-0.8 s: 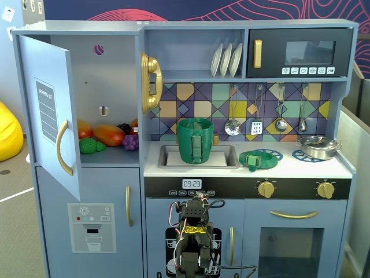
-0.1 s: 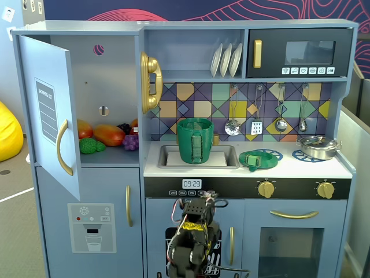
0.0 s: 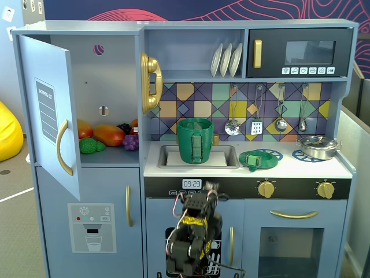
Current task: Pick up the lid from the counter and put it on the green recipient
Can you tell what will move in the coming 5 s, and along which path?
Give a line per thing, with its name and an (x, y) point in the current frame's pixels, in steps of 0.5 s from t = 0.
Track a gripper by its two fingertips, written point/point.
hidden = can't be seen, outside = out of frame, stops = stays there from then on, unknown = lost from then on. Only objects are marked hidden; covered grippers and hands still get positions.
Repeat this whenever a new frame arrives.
green lid: (258, 160) (258, 160) (258, 160) (258, 160) (258, 160) (252, 146) (241, 135) (222, 127) (203, 119) (197, 119) (194, 121)
black robot gripper: (210, 191)/(216, 191) (229, 177)/(242, 179) (236, 172)/(247, 173) (243, 166)/(252, 168) (250, 161)/(258, 162) (244, 145)/(252, 147) (234, 133)/(242, 134) (218, 125)/(226, 125) (202, 116)/(210, 116) (197, 117)/(206, 117) (195, 121)/(206, 121)

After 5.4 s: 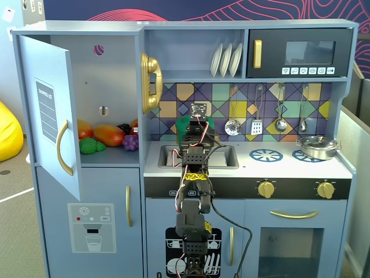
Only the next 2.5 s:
black robot gripper: (194, 126)/(209, 126) (195, 144)/(208, 144) (196, 162)/(207, 162) (196, 185)/(204, 185) (196, 202)/(200, 202) (196, 202)/(200, 202)

